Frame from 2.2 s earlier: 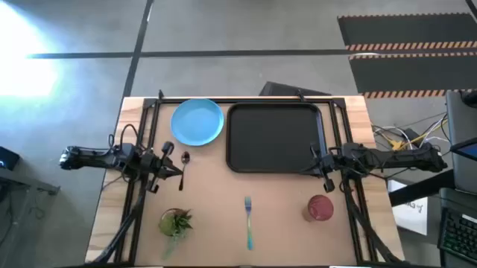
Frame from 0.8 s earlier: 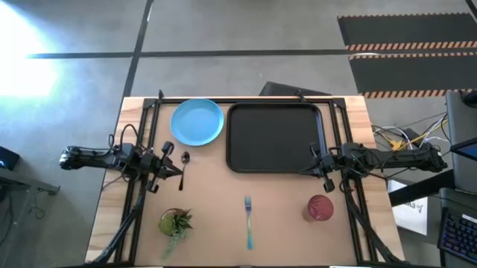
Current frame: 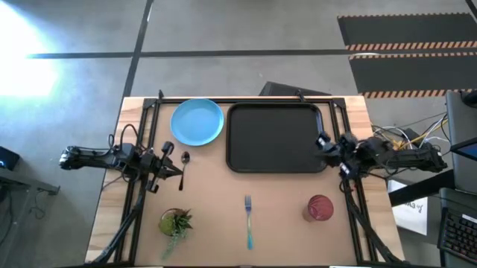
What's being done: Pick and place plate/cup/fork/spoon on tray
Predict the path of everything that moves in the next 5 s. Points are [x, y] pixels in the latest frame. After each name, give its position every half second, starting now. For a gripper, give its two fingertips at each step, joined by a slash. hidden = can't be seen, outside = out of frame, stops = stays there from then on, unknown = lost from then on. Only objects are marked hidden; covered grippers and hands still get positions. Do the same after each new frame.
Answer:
robot's left gripper: [183, 174]/[183, 174] [182, 173]/[182, 173] [176, 163]/[176, 163] [181, 145]/[181, 150] [193, 137]/[195, 145] [206, 136]/[208, 143] [204, 141]/[206, 146] [201, 142]/[204, 148] [199, 144]/[201, 149] [200, 145]/[201, 146] [202, 137]/[202, 137]
robot's right gripper: [309, 153]/[309, 153] [302, 135]/[302, 135] [282, 135]/[282, 135] [283, 131]/[283, 131] [288, 134]/[288, 134] [312, 138]/[312, 137] [316, 139]/[316, 139] stops

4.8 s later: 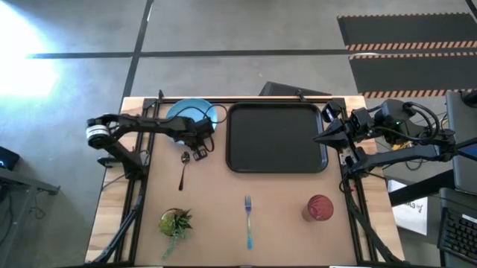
blue plate: [192, 122] [221, 124] [251, 126] [255, 136] [258, 142] stops
robot's left gripper: [199, 143]/[199, 143] [226, 118]/[226, 118] [248, 149]/[248, 149] [257, 162]/[257, 162] [255, 167]/[255, 167] [260, 170]/[260, 170] [257, 167]/[258, 171] [266, 158]/[266, 162] [241, 132]/[242, 137] [230, 132]/[231, 133] [241, 123]/[241, 123]

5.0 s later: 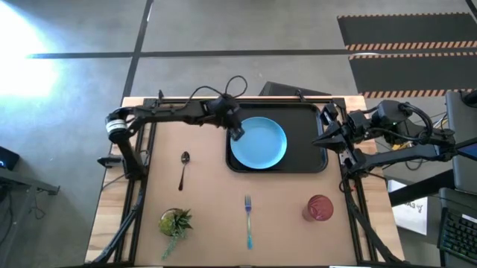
blue plate: [259, 143] [259, 143] [259, 143] [256, 144] [246, 144] [242, 143] stops
black tray: [277, 138] [277, 138] [277, 138] [274, 138] [263, 138] [259, 138] stops
robot's left gripper: [241, 123]/[241, 123] [234, 119]/[234, 119] [234, 123]/[234, 123] [230, 126]/[230, 126] [219, 130]/[219, 130] [217, 126]/[217, 126] [225, 111]/[225, 111] [207, 105]/[207, 105] [200, 106]/[200, 106] [198, 105]/[198, 105] [198, 110]/[198, 110]
robot's right gripper: [314, 142]/[314, 142] [314, 142]/[314, 142] [314, 142]/[314, 142] [314, 142]/[314, 142] [314, 142]/[314, 142] [313, 143]/[313, 143] [308, 138]/[308, 138] [303, 144]/[303, 144] [299, 155]/[299, 155] [303, 165]/[305, 162] [322, 182]/[325, 179]

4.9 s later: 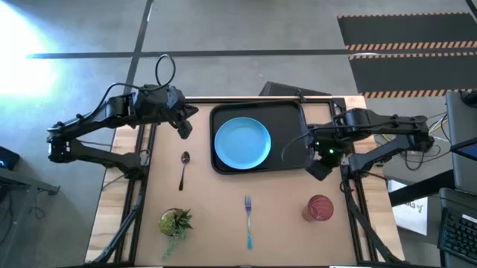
red translucent cup: [318, 208] [318, 208] [318, 208] [318, 208] [317, 205] [307, 187] [300, 146] [293, 105] [290, 101] [292, 101] [294, 101]
robot's right gripper: [319, 178]/[321, 176] [333, 196]/[336, 191] [326, 203]/[329, 198] [323, 201]/[325, 195] [319, 202]/[321, 198] [307, 181]/[307, 181] [303, 126]/[303, 126] [300, 90]/[300, 90] [296, 97]/[296, 96] [298, 95]/[298, 95] [303, 94]/[303, 94]

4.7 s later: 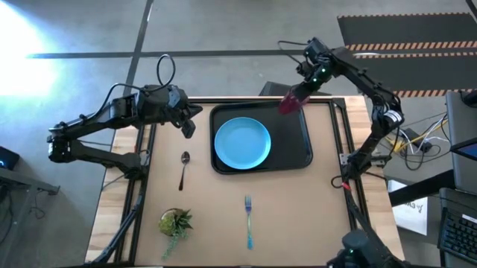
red translucent cup: [294, 100] [294, 102] [294, 105] stops
robot's left gripper: [202, 107]/[202, 107] [202, 107]/[202, 107] [202, 107]/[202, 107] [202, 108]/[202, 108] [202, 108]/[202, 108] [202, 108]/[202, 108] [202, 108]/[202, 108] [202, 108]/[202, 108] [223, 129]/[223, 129] [251, 149]/[251, 149] [259, 151]/[259, 151]
robot's right gripper: [301, 92]/[301, 92] [302, 97]/[302, 97] [300, 98]/[300, 98] [300, 102]/[301, 101] [301, 102]/[301, 102] [300, 102]/[300, 102] [298, 103]/[300, 101] [294, 91]/[297, 89] [290, 72]/[290, 71] [305, 77]/[305, 77] [306, 77]/[306, 77]

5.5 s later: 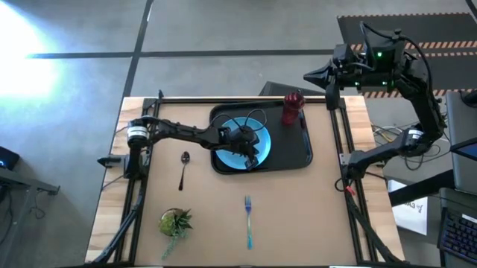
blue plate: [242, 143] [242, 143] [242, 143] [242, 143] [249, 143] [255, 143] [260, 143] stops
robot's left gripper: [259, 152]/[259, 152] [257, 160]/[257, 160] [225, 121]/[225, 121] [203, 112]/[203, 112] [205, 116]/[205, 116] [205, 116]/[205, 116] [205, 116]/[205, 116] [206, 118]/[206, 118] [193, 133]/[193, 133] [180, 147]/[183, 150] [185, 153]/[190, 158]
robot's right gripper: [304, 78]/[305, 78] [303, 81]/[304, 81] [271, 125]/[271, 125] [257, 161]/[257, 161] [256, 163]/[256, 163] [267, 160]/[267, 160] [279, 160]/[279, 160] [267, 146]/[267, 146] [280, 127]/[280, 127] [279, 130]/[279, 129] [279, 134]/[278, 131]

